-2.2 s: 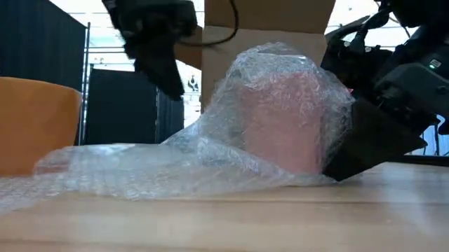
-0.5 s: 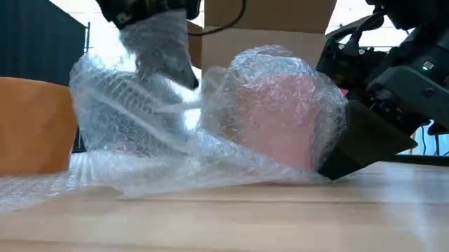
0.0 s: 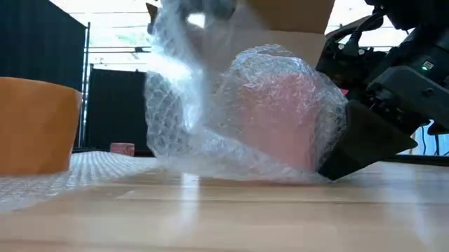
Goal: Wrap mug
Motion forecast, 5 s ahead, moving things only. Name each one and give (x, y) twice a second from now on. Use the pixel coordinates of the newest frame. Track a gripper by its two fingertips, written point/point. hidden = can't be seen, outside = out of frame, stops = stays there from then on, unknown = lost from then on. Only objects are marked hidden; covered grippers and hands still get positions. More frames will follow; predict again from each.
pink mug: (277, 125) (277, 125) (276, 125) (273, 126) (271, 125) (270, 123) (274, 123) (276, 123) (271, 122) (253, 124) (255, 123)
clear bubble wrap sheet: (235, 109) (228, 111) (228, 114) (233, 124) (249, 126) (267, 123) (268, 124) (269, 123) (261, 126) (206, 126) (207, 124)
left gripper: (224, 17)/(232, 13) (240, 61)/(247, 57) (263, 90)/(270, 86) (263, 96)/(270, 91) (253, 107)/(260, 103) (241, 119)/(248, 115) (247, 119)/(254, 115) (249, 119)/(256, 115) (249, 111)/(256, 106) (249, 92)/(256, 90) (247, 85)/(256, 82)
right gripper: (323, 177)/(317, 170) (323, 177)/(317, 170) (334, 155)/(328, 148) (359, 99)/(354, 92) (362, 81)/(348, 72) (349, 83)/(327, 70) (342, 63)/(328, 54) (386, 55)/(359, 39) (337, 94)/(312, 91) (337, 176)/(323, 165) (335, 158)/(329, 152)

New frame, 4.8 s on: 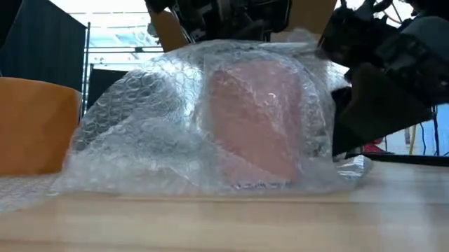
clear bubble wrap sheet: (208, 125) (206, 123) (206, 117) (209, 120) (211, 121) (212, 121) (213, 120) (215, 119) (211, 120) (206, 120) (210, 113)
left gripper: (250, 88)/(257, 85) (243, 80)/(255, 77) (247, 53)/(261, 50) (252, 70)/(262, 67) (253, 78)/(261, 75) (253, 78)/(260, 76) (254, 78)/(261, 75) (255, 77)/(262, 74) (254, 79)/(262, 76) (246, 75)/(259, 72) (222, 59)/(244, 55)
right gripper: (334, 157)/(328, 150) (335, 161)/(330, 154) (338, 163)/(333, 156) (333, 140)/(329, 133) (330, 89)/(326, 83) (354, 81)/(342, 76) (349, 83)/(334, 77) (313, 64)/(301, 56) (293, 71)/(282, 59) (288, 85)/(279, 73) (292, 88)/(284, 79)

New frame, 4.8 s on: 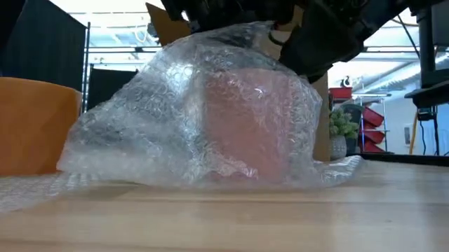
pink mug: (249, 127) (254, 127) (260, 127) (265, 127) (267, 126) (268, 124) (272, 125) (274, 121) (268, 123) (261, 126) (255, 127)
clear bubble wrap sheet: (205, 118) (219, 105) (233, 93) (247, 80) (255, 86) (262, 97) (272, 100) (279, 99) (266, 101) (253, 104) (242, 106)
left gripper: (235, 66)/(256, 63) (202, 49)/(227, 43) (170, 31)/(198, 23) (137, 14)/(168, 4) (168, 94)/(203, 75) (206, 123)/(229, 105) (225, 117)/(240, 106) (249, 85)/(254, 79) (230, 97)/(235, 91) (210, 108)/(217, 103) (195, 118)/(202, 112)
right gripper: (289, 85)/(281, 76) (297, 93)/(289, 84) (304, 101)/(297, 93) (312, 109)/(305, 102) (303, 97)/(296, 90) (279, 87)/(272, 81) (271, 94)/(264, 87) (274, 86)/(267, 78) (275, 76)/(267, 68) (276, 67)/(267, 58) (275, 55)/(264, 46)

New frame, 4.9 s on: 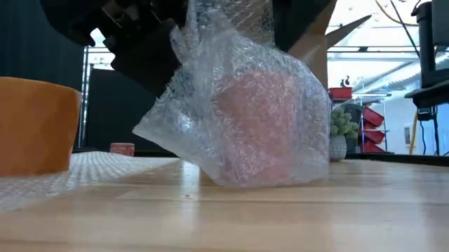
clear bubble wrap sheet: (242, 106) (242, 106) (242, 106) (242, 106) (242, 106) (243, 106) (240, 106) (228, 106) (213, 107) (209, 110) (206, 114)
left gripper: (195, 118)/(202, 112) (195, 118)/(202, 112) (195, 118)/(202, 112) (194, 116)/(202, 110) (192, 113)/(203, 107) (191, 111)/(203, 104) (184, 88)/(203, 76) (176, 64)/(203, 52) (179, 60)/(210, 49) (188, 69)/(219, 59) (196, 78)/(228, 69)
right gripper: (277, 59)/(267, 50) (269, 36)/(253, 28) (275, 52)/(257, 44) (280, 64)/(263, 56) (277, 57)/(264, 50) (274, 49)/(264, 43) (275, 48)/(266, 42) (273, 48)/(265, 42) (271, 46)/(263, 41) (267, 44)/(261, 37) (264, 41)/(258, 34)

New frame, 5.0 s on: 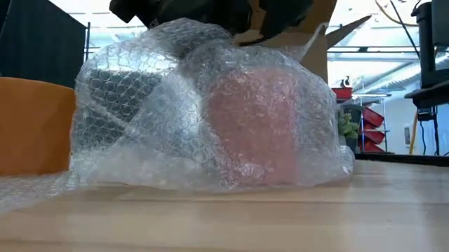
pink mug: (253, 127) (251, 127) (249, 126) (245, 126) (244, 124) stops
clear bubble wrap sheet: (206, 114) (201, 113) (195, 111) (195, 115) (204, 122) (204, 121) (199, 115) (192, 109) (191, 107) (191, 109) (194, 109)
left gripper: (196, 78)/(228, 69) (204, 70)/(230, 63) (212, 61)/(231, 57) (232, 84)/(242, 81) (238, 112)/(246, 110) (240, 107)/(248, 104) (238, 86)/(247, 84) (232, 62)/(247, 60) (227, 55)/(247, 53) (225, 55)/(246, 53) (214, 47)/(243, 44)
right gripper: (264, 41)/(258, 34) (301, 46)/(295, 40) (339, 52)/(332, 46) (357, 88)/(351, 83) (351, 93)/(345, 87) (349, 113)/(342, 106) (348, 112)/(342, 105) (348, 111)/(342, 105) (312, 39)/(304, 30) (281, 48)/(269, 37) (277, 64)/(269, 55)

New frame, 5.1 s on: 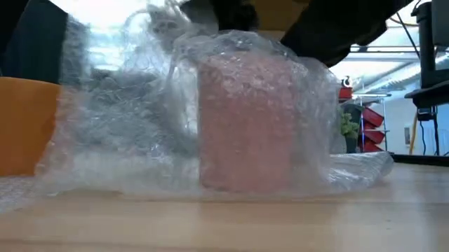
pink mug: (248, 122) (248, 122) (250, 122) (251, 121) (251, 121) (252, 121) (252, 118) (251, 115) (234, 113) (228, 112) (222, 115)
clear bubble wrap sheet: (195, 109) (195, 107) (195, 105) (195, 104) (192, 104) (201, 109) (215, 103) (228, 97) (224, 98) (224, 99) (207, 99)
left gripper: (212, 45)/(242, 42) (175, 31)/(228, 14) (154, 41)/(203, 28) (91, 77)/(144, 63) (74, 122)/(126, 105) (72, 186)/(130, 165) (115, 121)/(160, 105) (158, 56)/(189, 46) (164, 64)/(181, 54) (170, 83)/(179, 76) (137, 80)/(163, 67)
right gripper: (277, 67)/(270, 57) (277, 67)/(270, 57) (280, 67)/(273, 57) (282, 67)/(275, 57) (282, 67)/(275, 57) (283, 67)/(276, 57) (290, 77)/(283, 68) (298, 87)/(291, 78) (263, 68)/(256, 59) (235, 70)/(228, 62) (228, 69)/(221, 60)

